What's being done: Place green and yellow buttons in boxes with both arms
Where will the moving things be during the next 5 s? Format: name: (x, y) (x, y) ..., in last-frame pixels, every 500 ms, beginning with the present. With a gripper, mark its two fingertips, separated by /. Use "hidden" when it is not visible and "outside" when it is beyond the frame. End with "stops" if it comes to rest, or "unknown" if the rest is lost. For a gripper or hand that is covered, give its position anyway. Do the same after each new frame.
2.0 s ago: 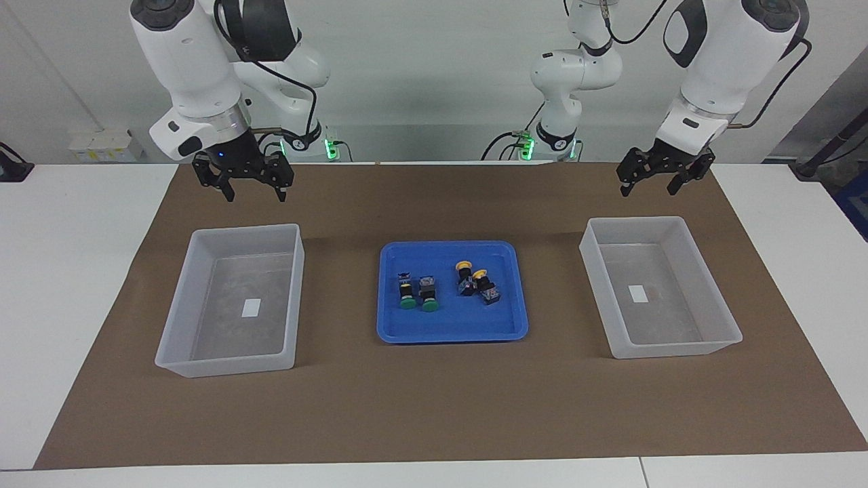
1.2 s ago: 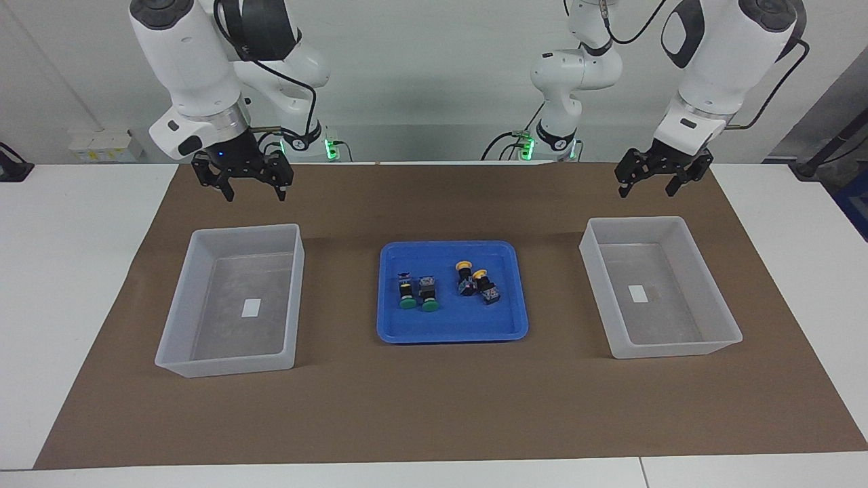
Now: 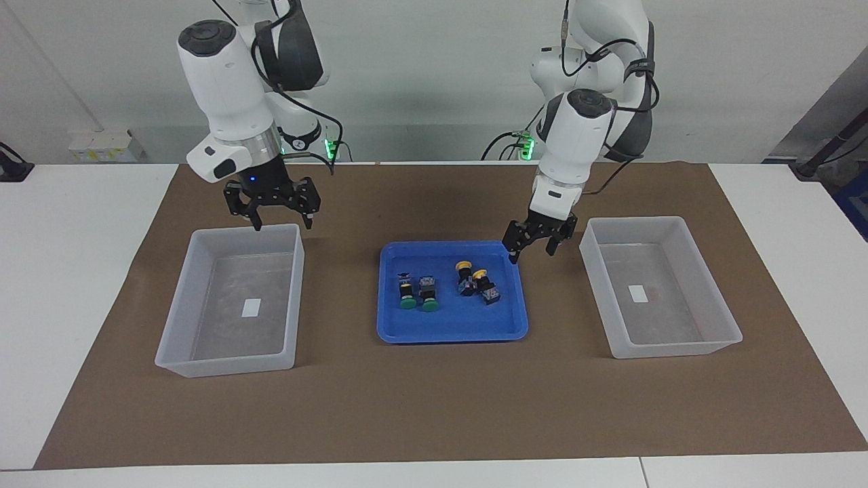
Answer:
green push button: (407, 290) (407, 290) (407, 290) (407, 290) (407, 290) (406, 290) (396, 289) (340, 278) (252, 291) (228, 309) (229, 318)
yellow push button: (486, 286) (486, 286) (486, 286) (486, 286) (490, 286) (492, 284) (514, 280) (600, 272) (644, 276) (630, 289) (625, 293)
robot's left gripper: (512, 272)/(545, 264) (491, 282)/(521, 271) (479, 288)/(506, 277) (480, 294)/(501, 285) (483, 295)/(496, 289) (486, 293)/(500, 286) (523, 283)/(538, 275) (596, 275)/(612, 269) (637, 279)/(655, 276) (619, 298)/(636, 296) (616, 295)/(645, 293)
robot's right gripper: (279, 236)/(324, 234) (340, 270)/(381, 268) (374, 282)/(411, 277) (388, 285)/(415, 281) (392, 286)/(417, 281) (393, 286)/(413, 282) (397, 285)/(409, 284) (334, 268)/(348, 269) (244, 282)/(258, 282) (222, 304)/(236, 304) (213, 307)/(242, 307)

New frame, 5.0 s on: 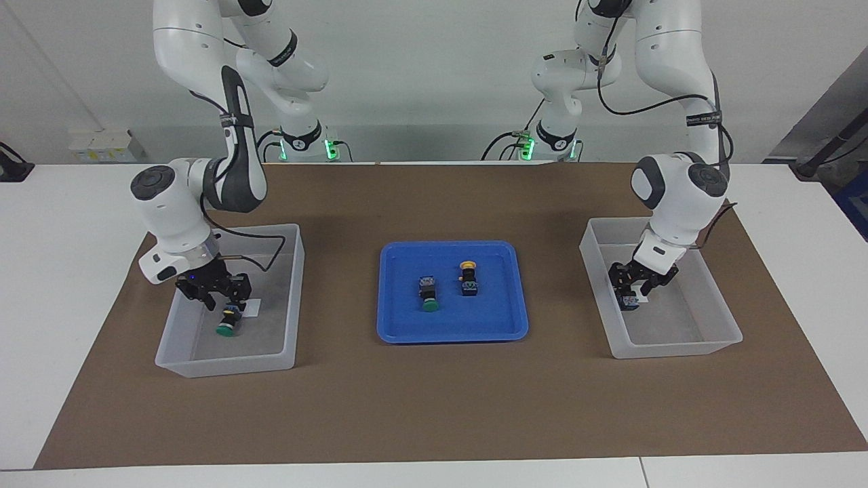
green push button: (429, 293) (429, 293) (429, 293) (429, 293) (429, 293) (429, 293) (428, 293) (424, 293) (348, 290) (267, 294) (241, 309)
robot's left gripper: (616, 296)/(642, 294) (624, 273)/(658, 272) (602, 245)/(639, 242) (599, 224)/(642, 220) (569, 233)/(609, 227) (513, 255)/(550, 250) (503, 266)/(539, 261) (484, 278)/(518, 273) (465, 284)/(494, 280) (456, 285)/(483, 282) (460, 288)/(477, 285)
robot's right gripper: (214, 307)/(241, 308) (219, 293)/(259, 293) (285, 272)/(328, 271) (364, 272)/(404, 271) (397, 286)/(435, 282) (405, 292)/(442, 290) (410, 293)/(440, 290) (414, 295)/(429, 294) (335, 288)/(352, 290) (257, 291)/(276, 293) (234, 307)/(252, 307)

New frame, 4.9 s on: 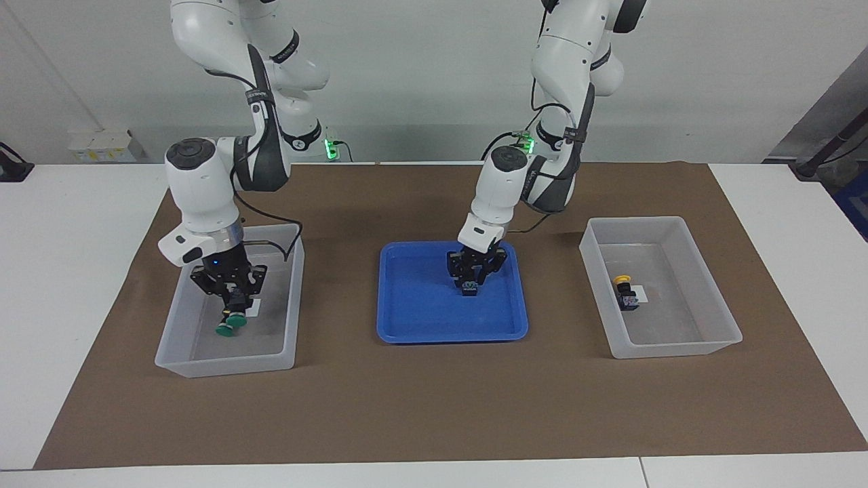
green push button: (237, 306) (255, 316) stops
yellow push button: (468, 278) (471, 279) (509, 269) (569, 262) (646, 262) (672, 270) (659, 294) (657, 298) stops
robot's left gripper: (457, 287)/(479, 284) (463, 288)/(479, 286) (491, 280)/(507, 276) (556, 265)/(573, 261) (649, 263)/(667, 262) (662, 278)/(680, 277) (651, 301)/(667, 300) (647, 303)/(667, 302) (655, 289)/(694, 287) (670, 226)/(716, 226) (648, 181)/(694, 181)
robot's right gripper: (230, 303)/(248, 303) (248, 313)/(266, 312) (235, 308)/(275, 306) (236, 260)/(279, 263) (216, 215)/(263, 220) (212, 207)/(260, 212) (216, 204)/(264, 209) (216, 196)/(264, 200) stops

